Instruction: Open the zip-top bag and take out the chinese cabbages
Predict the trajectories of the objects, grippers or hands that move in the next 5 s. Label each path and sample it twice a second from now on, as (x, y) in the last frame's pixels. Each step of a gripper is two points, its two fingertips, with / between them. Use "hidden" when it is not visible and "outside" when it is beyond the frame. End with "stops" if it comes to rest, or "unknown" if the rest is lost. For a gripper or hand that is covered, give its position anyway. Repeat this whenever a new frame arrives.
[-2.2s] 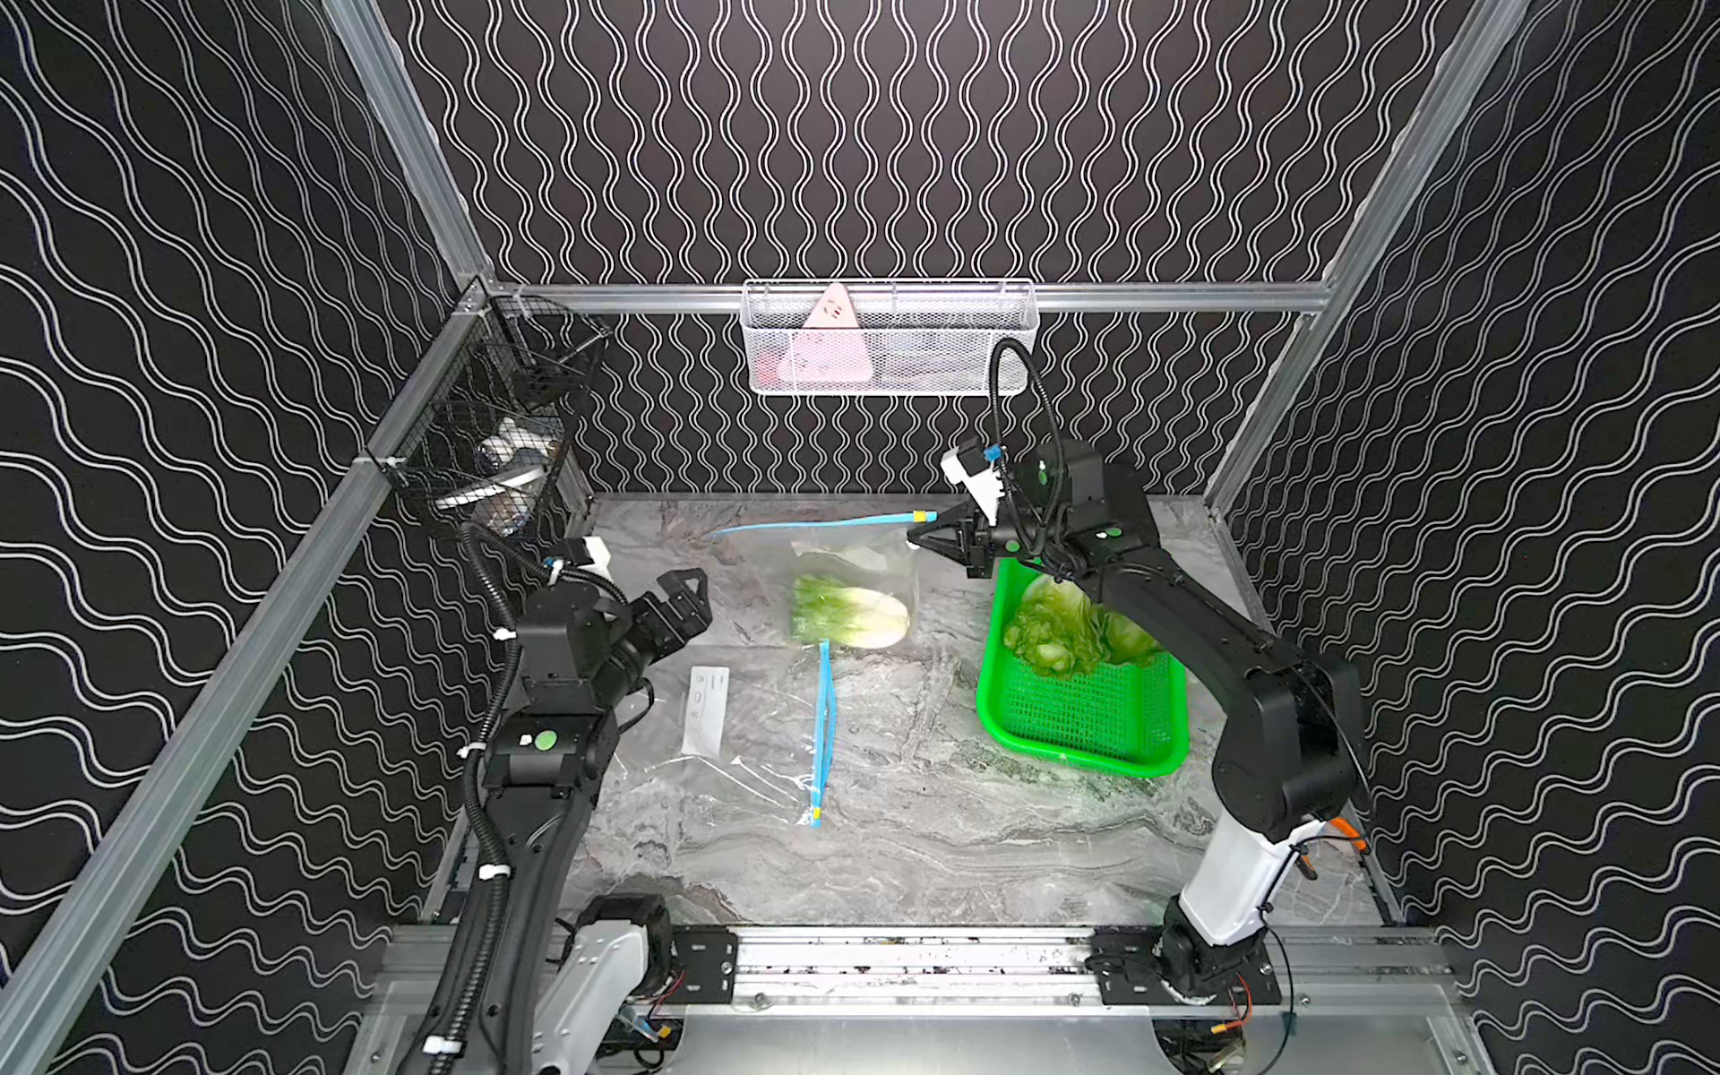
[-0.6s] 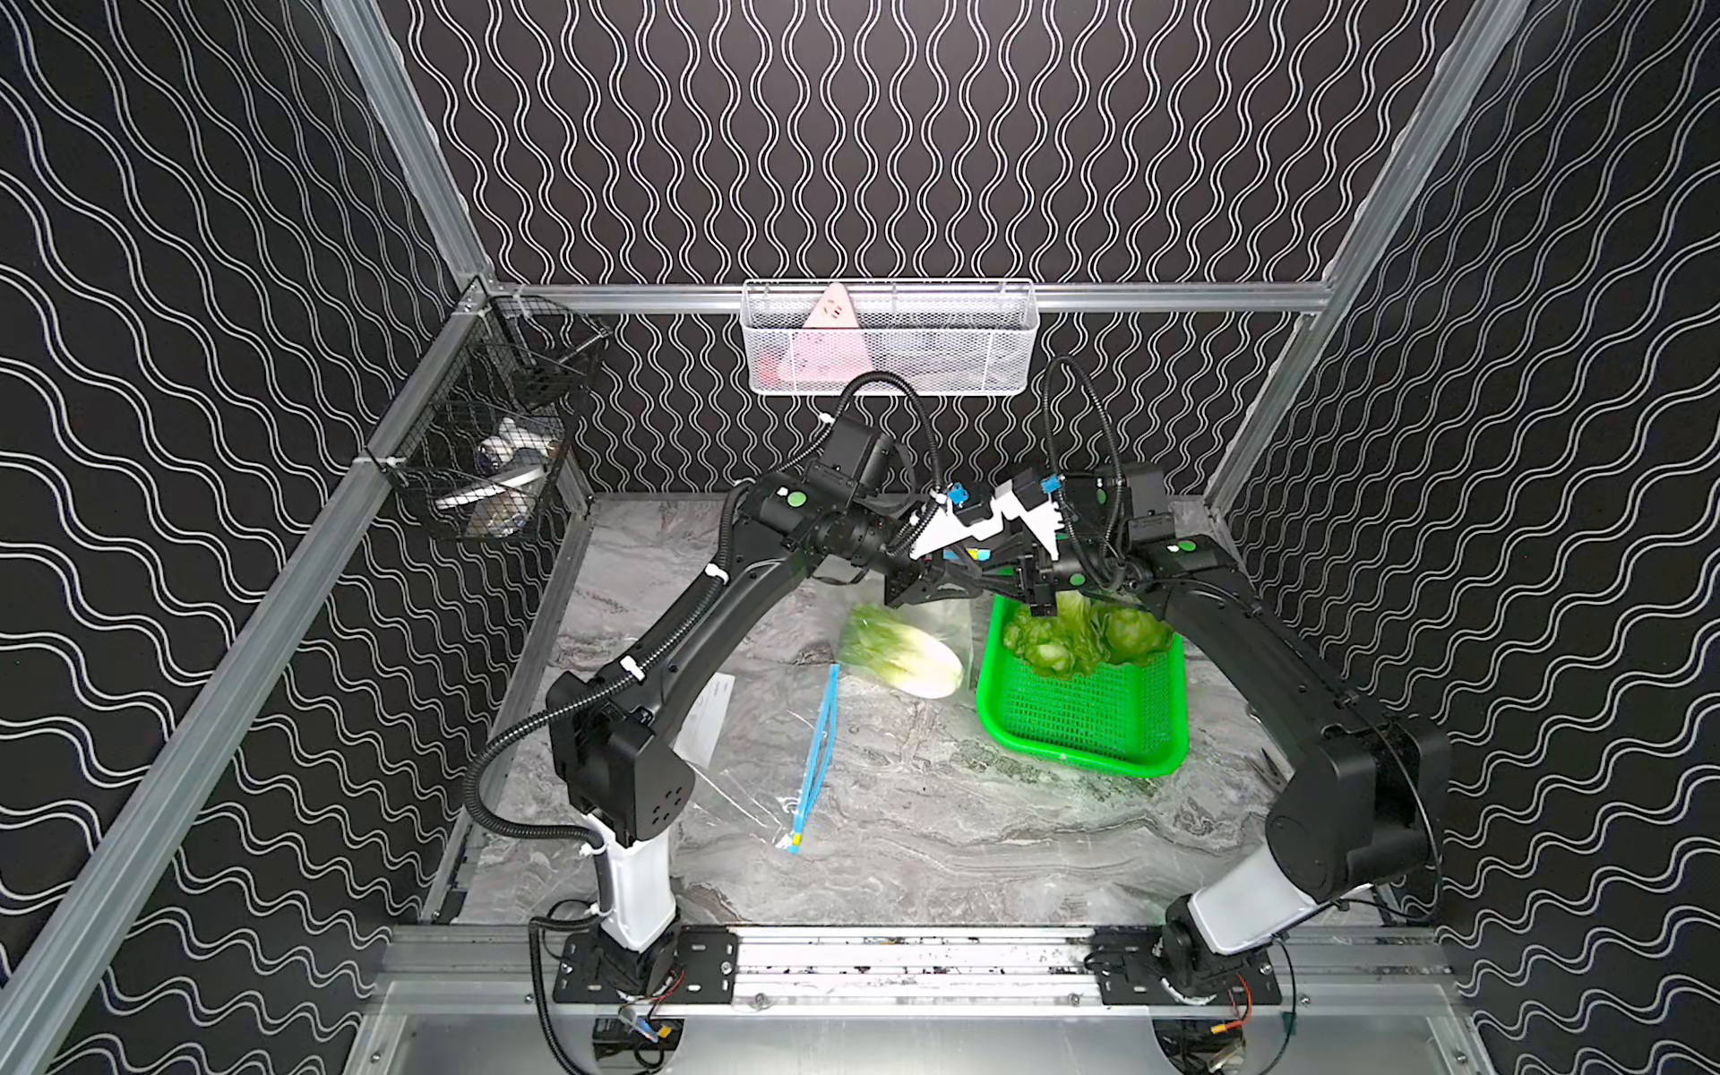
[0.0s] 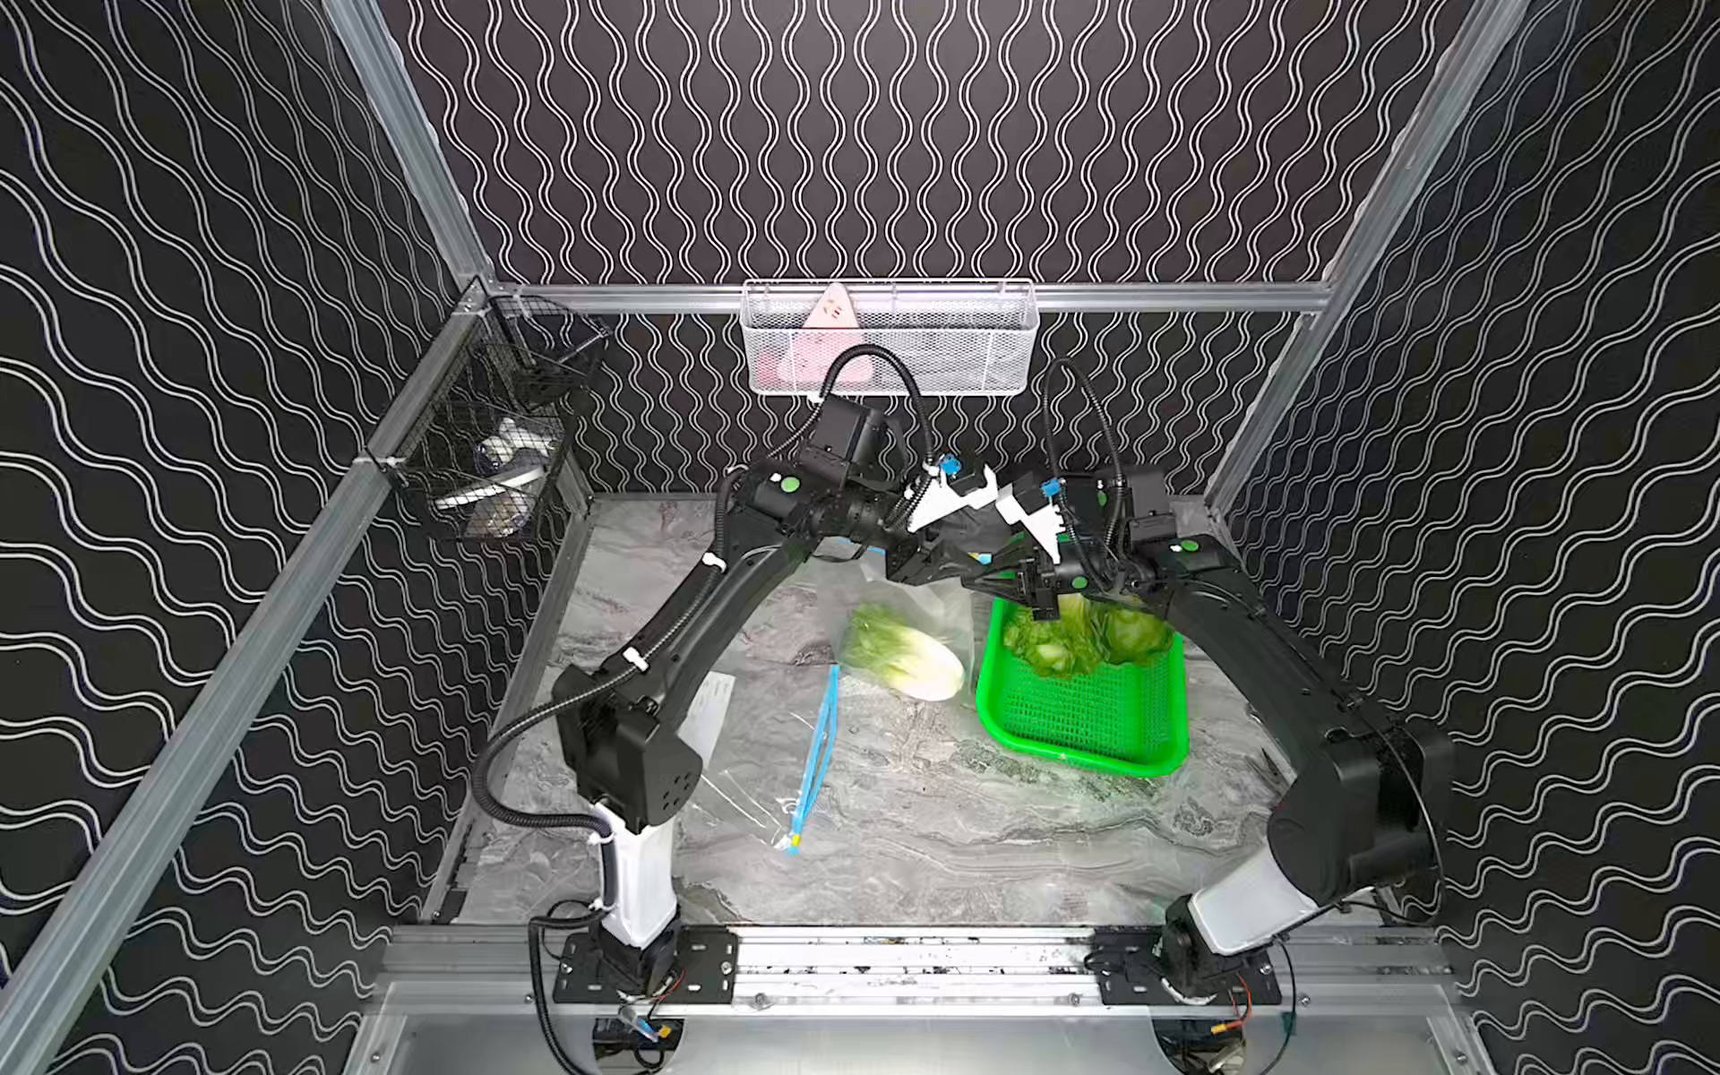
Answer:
robot's left gripper: (978, 531)/(982, 569) (974, 556)/(976, 572) (974, 557)/(974, 562) (942, 547)/(943, 552) (917, 556)/(918, 560) (922, 554)/(923, 558) (924, 550)/(925, 554) (907, 539)/(908, 543) (852, 542)/(854, 546) (838, 552)/(840, 556) (883, 556)/(885, 561)
robot's right gripper: (962, 580)/(962, 579) (964, 579)/(964, 579) (965, 579)/(965, 578) (979, 565)/(979, 565) (986, 573)/(999, 541) (969, 547)/(972, 524) (971, 546)/(971, 545) (1002, 539)/(1002, 539) (1029, 531)/(1029, 530) (1028, 531)/(1028, 531) (994, 539)/(994, 538)

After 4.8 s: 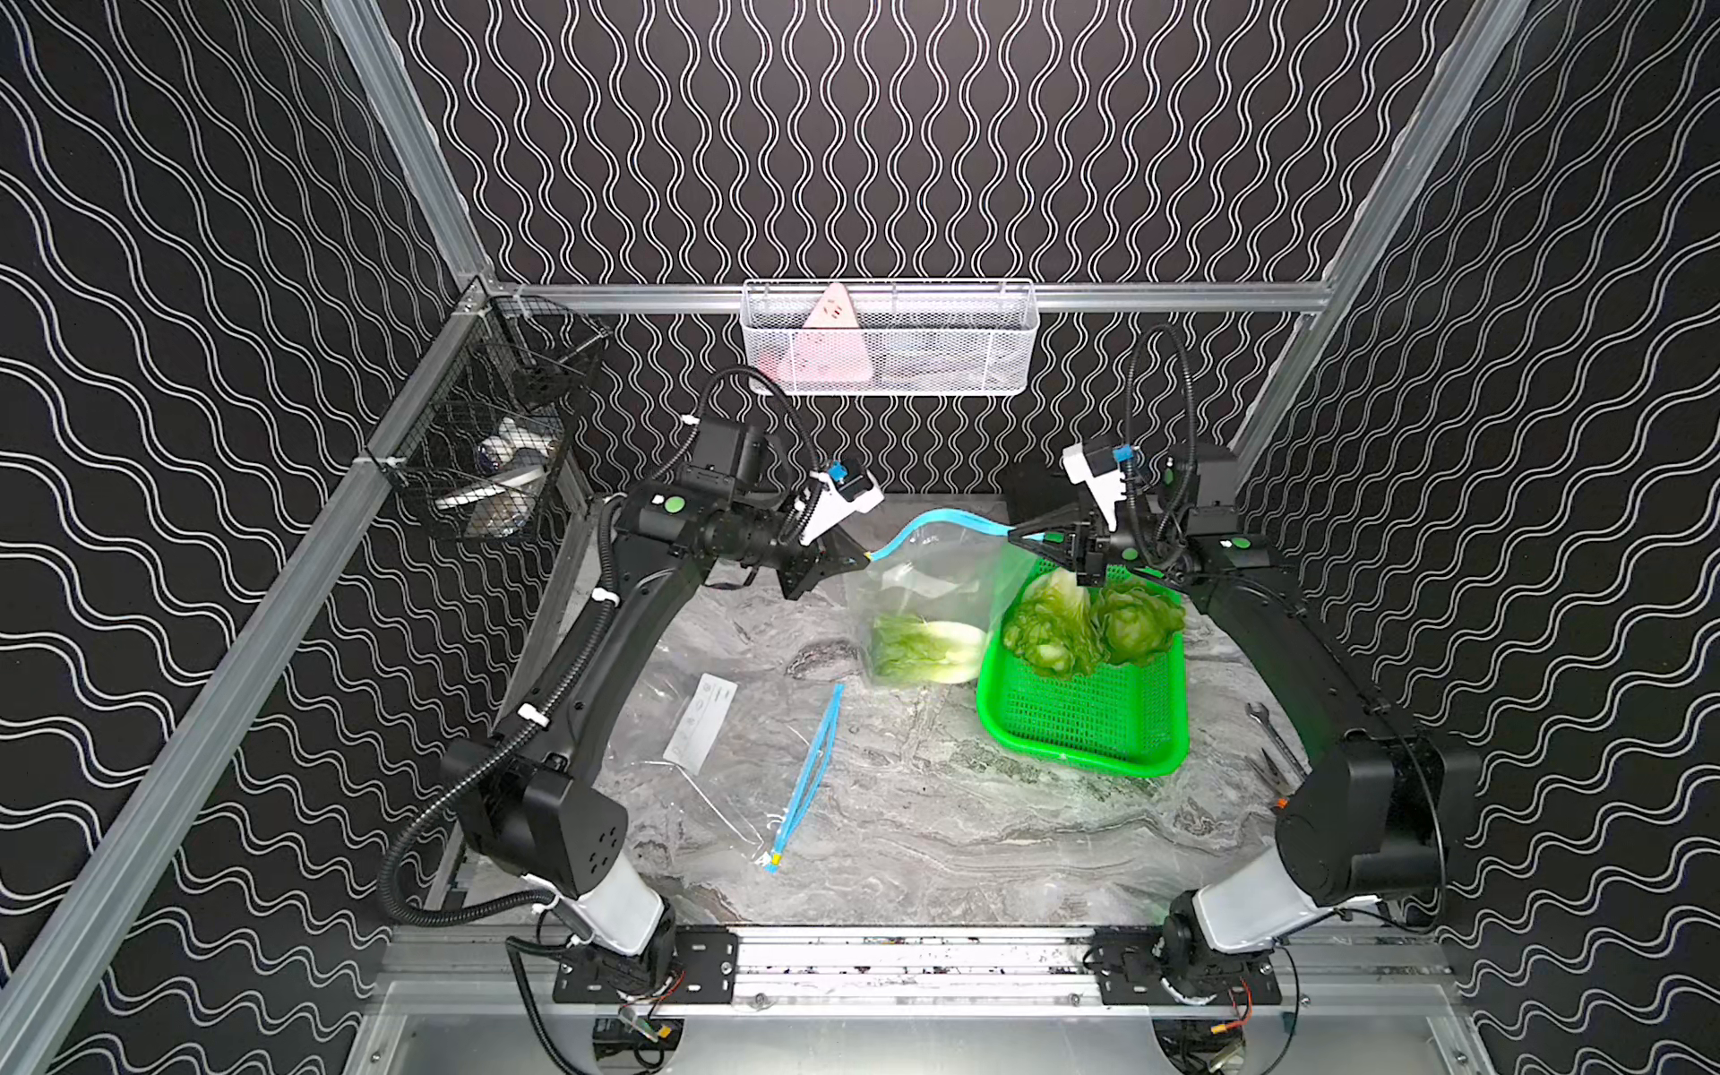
clear zip-top bag with blue zipper: (938, 602) (932, 614) (928, 621) (930, 622) (934, 628) (927, 644) stops
robot's left gripper: (864, 557)/(865, 561) (861, 560)/(862, 564) (860, 576)/(861, 581) (851, 579)/(852, 584) (860, 631)/(862, 637) (868, 652)/(869, 657) (869, 651)/(869, 656) (868, 632)/(869, 637) (872, 638)/(873, 643) (876, 651)/(877, 656) (892, 572)/(925, 634)
robot's right gripper: (1010, 534)/(1010, 534) (1022, 544)/(1022, 543) (1003, 554)/(1003, 554) (1003, 556)/(1025, 522) (1036, 554)/(1058, 575) (946, 565)/(963, 591) (958, 596)/(964, 605) (977, 603)/(983, 609) (971, 620)/(979, 626) (964, 598)/(964, 598) (965, 593)/(965, 593)

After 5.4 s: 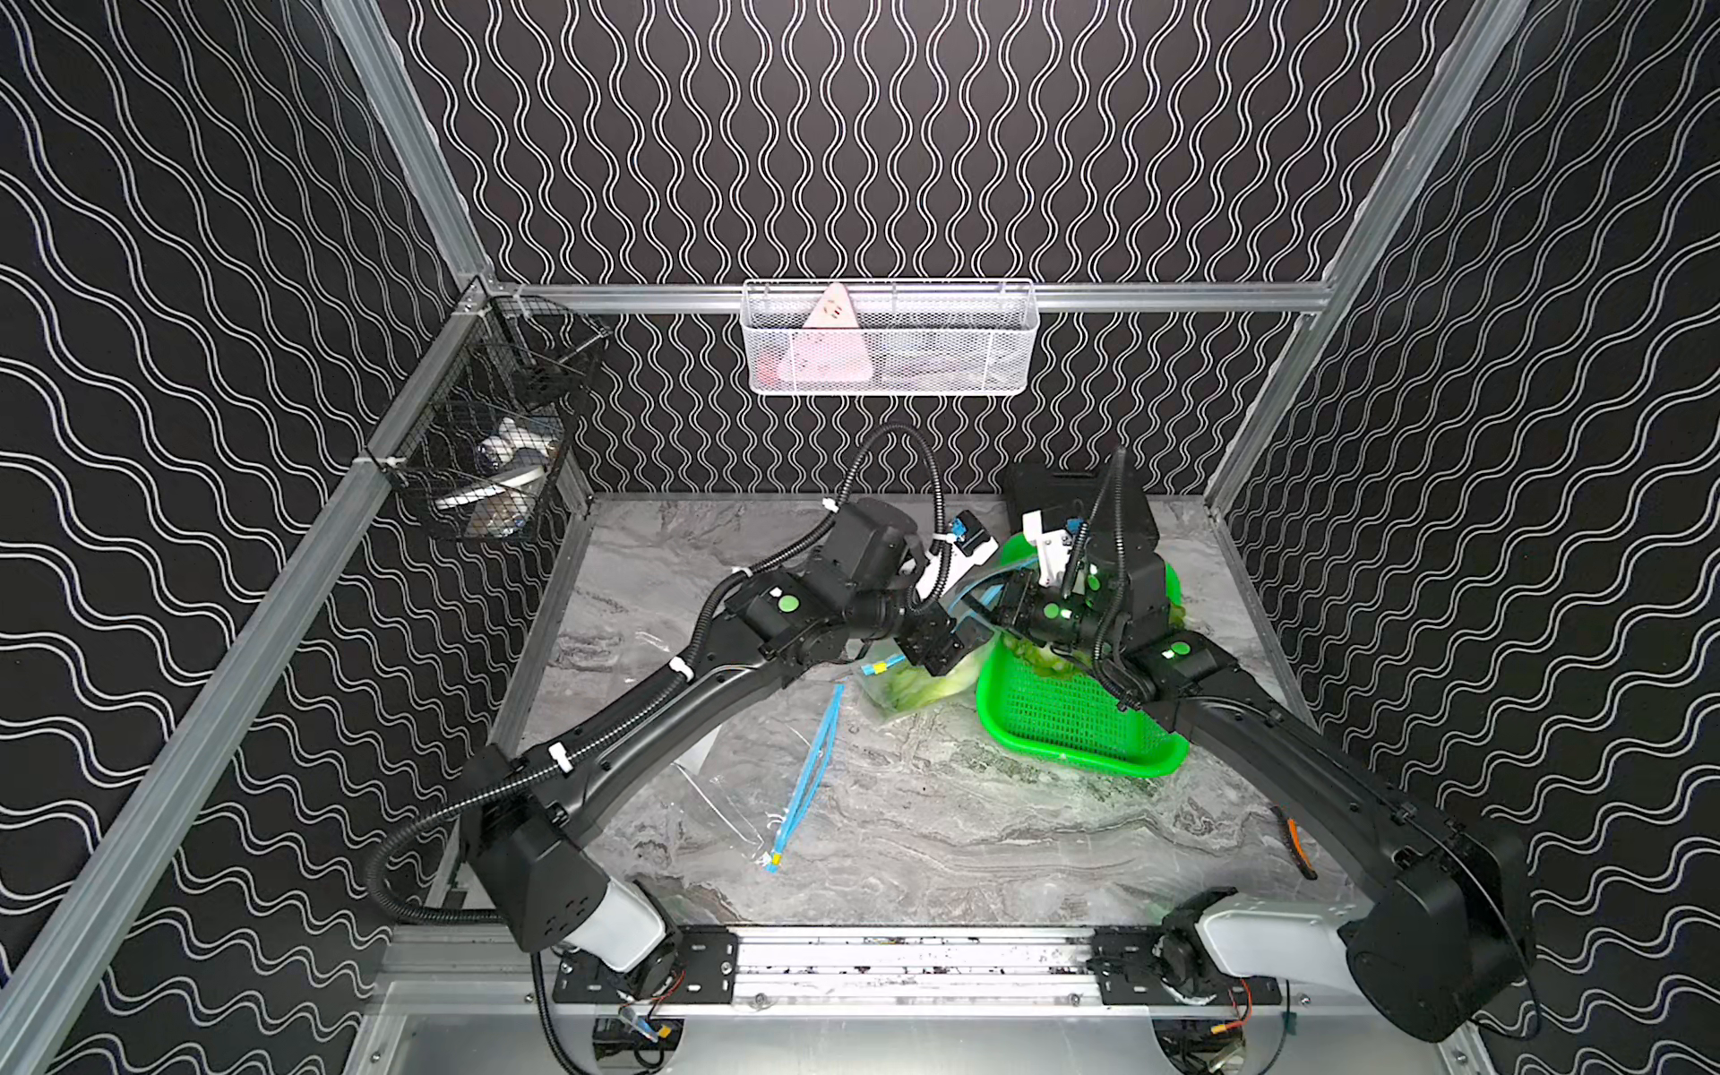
pale chinese cabbage: (924, 672) (924, 669) (924, 664) (812, 623) (847, 642) (859, 649) (865, 653) (863, 650) (854, 642) stops
clear zip-top bag with blue zipper: (927, 650) (927, 648) (924, 626) (836, 580) (881, 619) (899, 632) (905, 640) (895, 638) (887, 638) stops
robot's left gripper: (946, 582)/(990, 635) (931, 575)/(956, 598) (913, 556)/(915, 558) (836, 492)/(838, 493) (892, 564)/(894, 565) (917, 583)/(919, 584) (932, 598)/(934, 600) (945, 597)/(947, 598) (932, 595)/(980, 613) (773, 584)/(838, 578) (766, 622)/(816, 602)
robot's right gripper: (958, 588)/(959, 589) (961, 588)/(961, 589) (950, 558)/(951, 558) (883, 508)/(883, 508) (926, 596)/(927, 596) (986, 619)/(1000, 627) (961, 596)/(973, 607) (920, 618)/(931, 631) (913, 623)/(924, 637) stops

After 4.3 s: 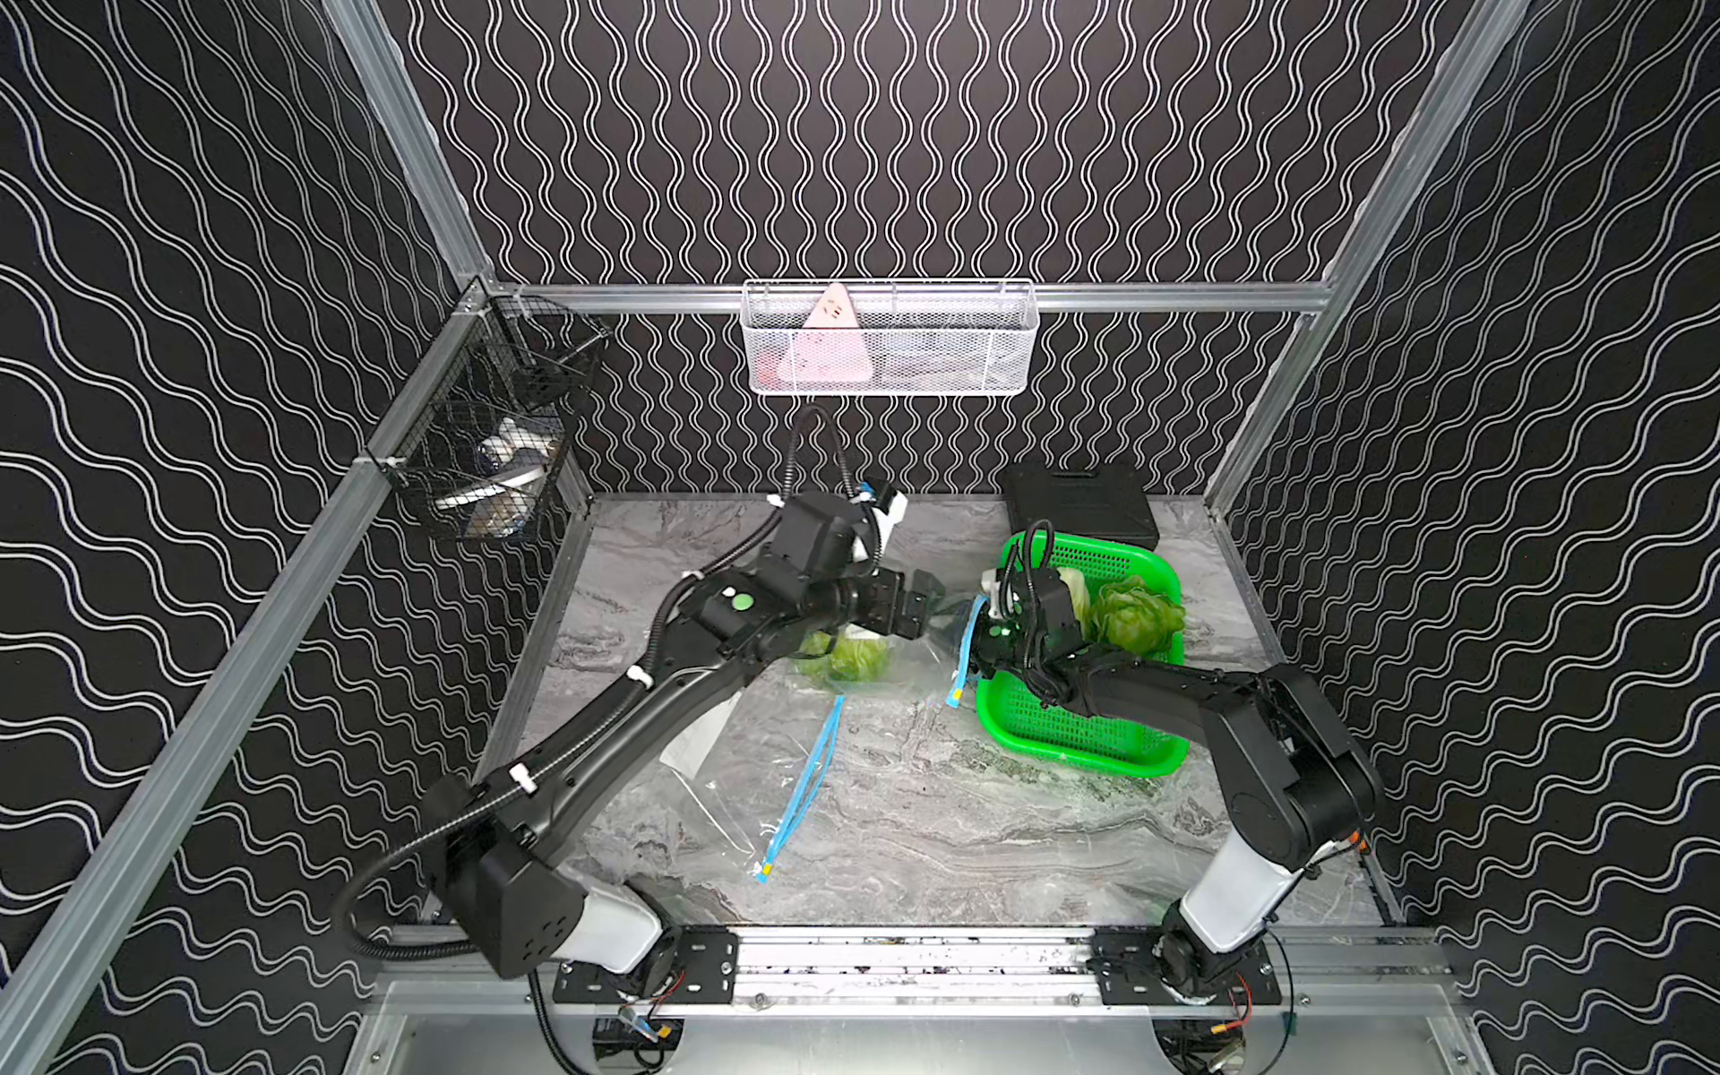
pale chinese cabbage: (849, 637) (847, 637) (844, 637) (851, 642) (854, 647) (851, 649) (857, 647) (876, 645) (879, 642) (883, 640) (895, 639)
robot's left gripper: (876, 571)/(943, 593) (757, 623)/(815, 604) (782, 630)/(818, 616) (810, 634)/(828, 628) (814, 653)/(818, 652) (812, 658)/(817, 656) (815, 657)/(821, 655) (798, 669)/(822, 659) (812, 678)/(835, 656) (833, 665)/(837, 658) (806, 645)/(806, 644)
robot's right gripper: (920, 621)/(930, 635) (905, 622)/(915, 634) (903, 631)/(914, 642) (881, 659)/(893, 668) (887, 668)/(903, 675) (875, 667)/(887, 675) (873, 674)/(874, 675) (899, 666)/(900, 667) (901, 665)/(901, 665) (902, 668)/(903, 668) (922, 655)/(922, 656)

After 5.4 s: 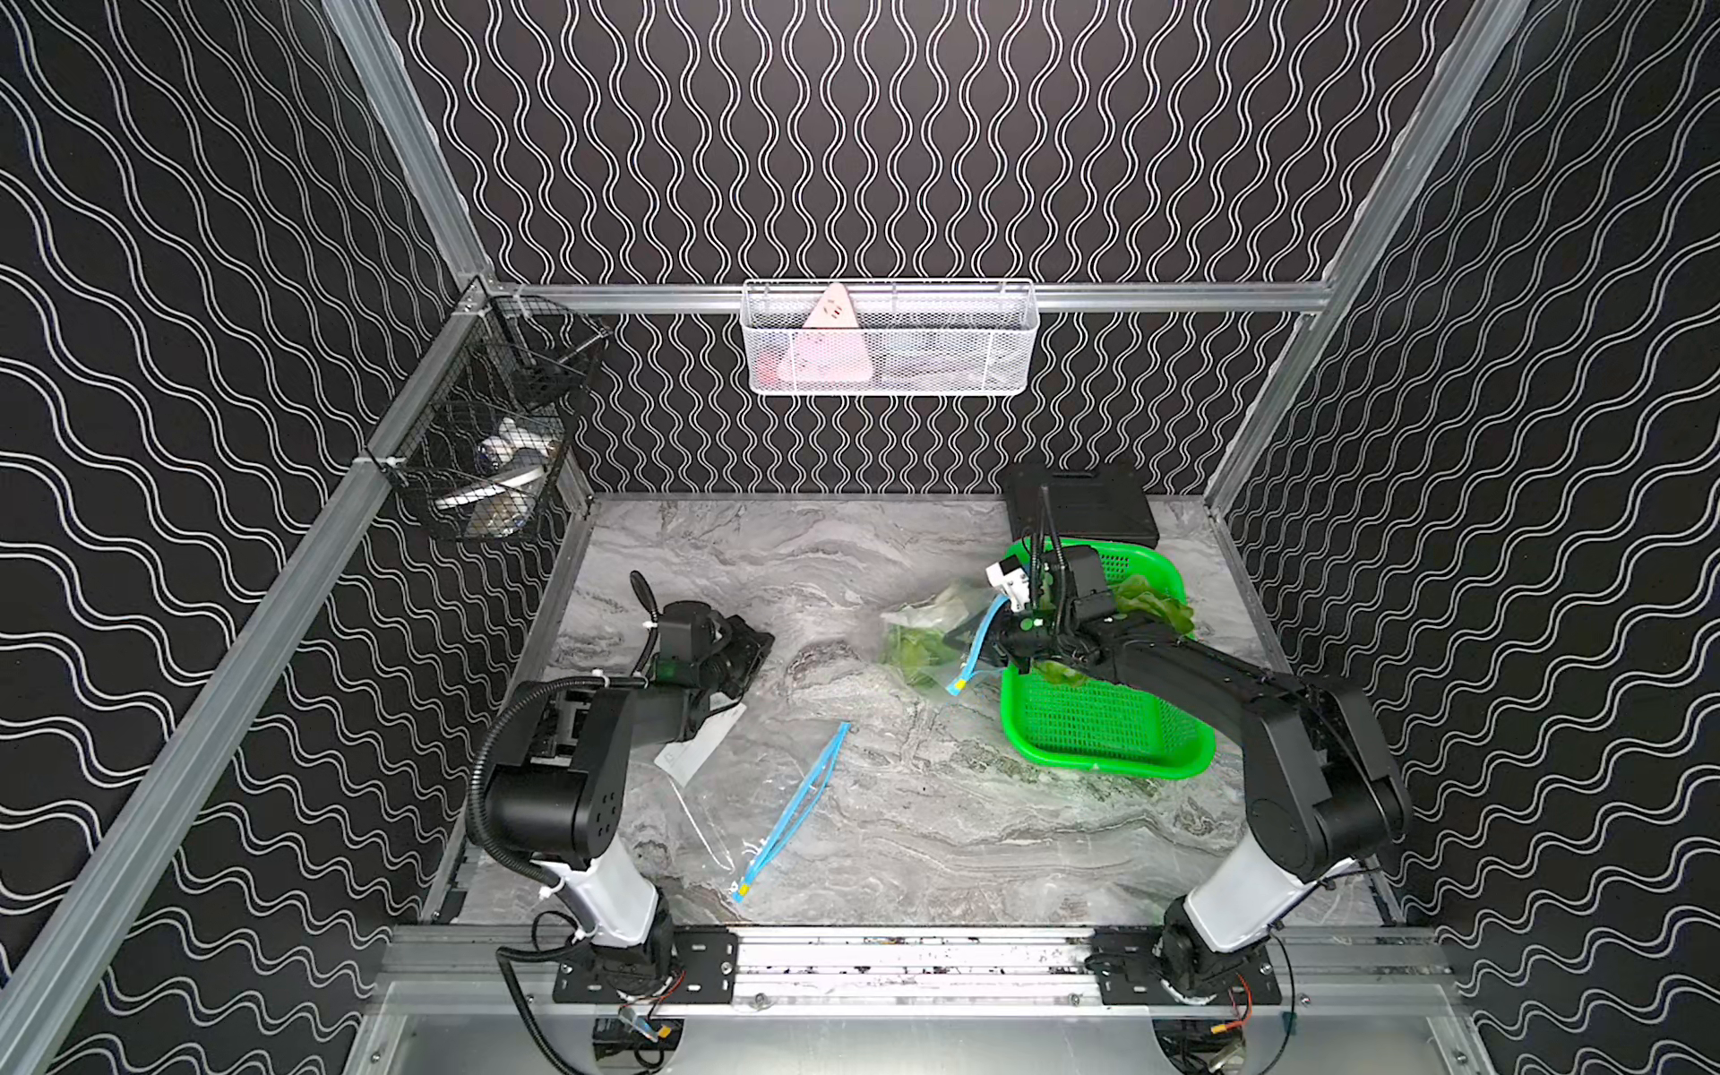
pale chinese cabbage: (927, 637) (907, 642) (895, 645) (890, 652) (890, 658) (880, 658) (908, 658) (910, 666) (908, 675) (900, 677) (934, 654)
clear zip-top bag with blue zipper: (935, 640) (913, 640) (900, 645) (898, 649) (900, 655) (887, 657) (890, 648) (888, 659) stops
robot's left gripper: (771, 638)/(771, 636) (796, 654)/(826, 616) (801, 686)/(824, 633) (835, 664)/(841, 636) (834, 659)/(834, 657) (832, 663)/(832, 661) (798, 650)/(799, 648) (768, 646)/(768, 644) (775, 643)/(776, 642) (777, 646)/(777, 644) (757, 649)/(758, 647)
robot's right gripper: (945, 640)/(945, 640) (928, 645)/(928, 645) (915, 651)/(915, 651) (913, 654)/(914, 655) (911, 660)/(923, 671) (897, 662)/(897, 662) (947, 653)/(947, 653) (961, 650)/(961, 650) (928, 653)/(941, 663) (913, 665)/(928, 676) (952, 657)/(953, 657)

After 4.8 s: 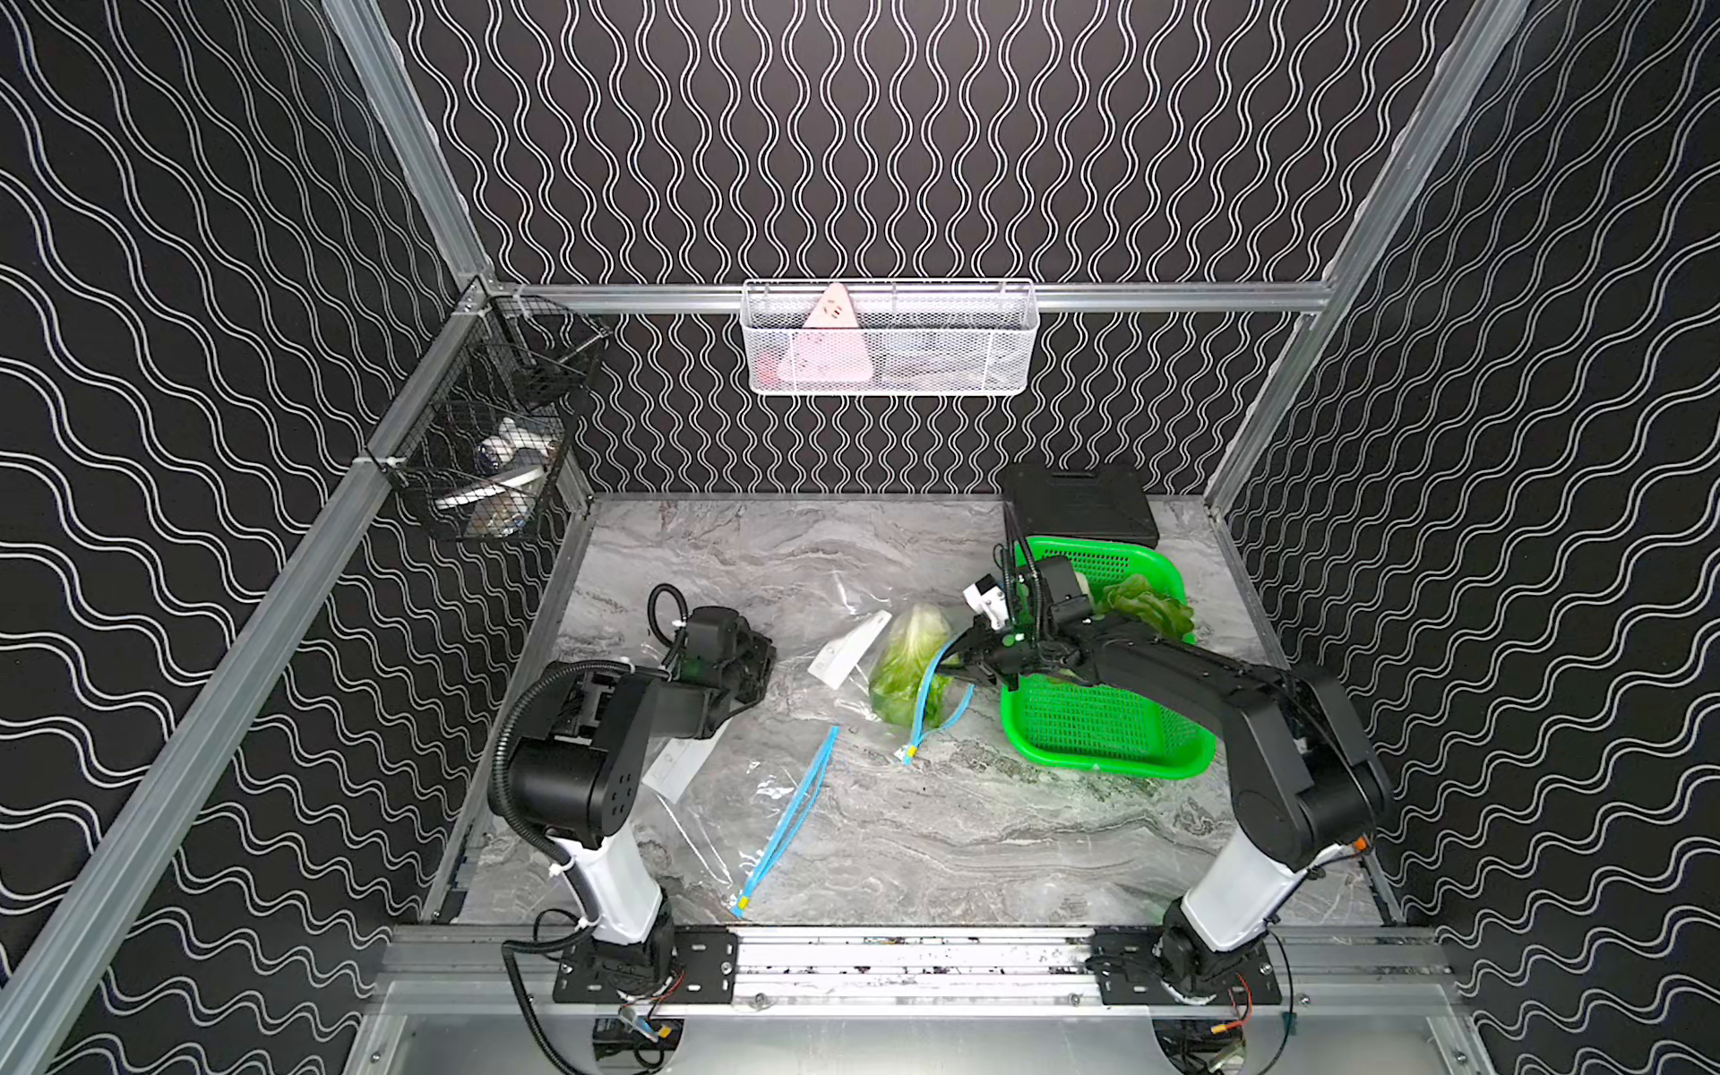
pale chinese cabbage: (914, 669) (974, 625) (1041, 596) (1088, 651) (1097, 693) (1096, 709) (1100, 712) (1102, 712) (1099, 707) (1087, 688) (1077, 682)
clear zip-top bag with blue zipper: (884, 672) (870, 641) stops
green plastic basket: (1105, 658) (1105, 658) (1105, 658) (1105, 658) (1105, 658) (1105, 658) (1105, 658) (1105, 658) (1102, 653) (1092, 633) (1080, 625)
leafy green chinese cabbage: (1062, 626) (1062, 626) (1062, 626) (1060, 624) (1059, 623) (1059, 623) (1059, 623) (1059, 623) (1059, 618) (1057, 600) (1050, 592)
dark green chinese cabbage: (1148, 621) (1144, 621) (1138, 621) (1133, 621) (1131, 621) (1131, 621) (1131, 621) (1131, 621) (1131, 615) (1126, 605) (1119, 601)
robot's left gripper: (771, 650)/(772, 648) (748, 641)/(749, 639) (731, 628)/(731, 626) (719, 635)/(726, 578) (660, 595)/(681, 539) (705, 573)/(748, 529) (713, 586)/(771, 560) (660, 640)/(729, 633) (676, 662)/(743, 666) (684, 641)/(747, 645) (686, 642)/(749, 647)
robot's right gripper: (932, 666)/(933, 666) (985, 645)/(986, 645) (1051, 607)/(1052, 607) (1097, 659)/(1097, 660) (1090, 704)/(1090, 705) (1104, 659)/(1133, 700) (1131, 580)/(1154, 601) (1127, 598)/(1175, 629) (1139, 630)/(1204, 653) (1132, 619)/(1196, 639) (1122, 623)/(1185, 639)

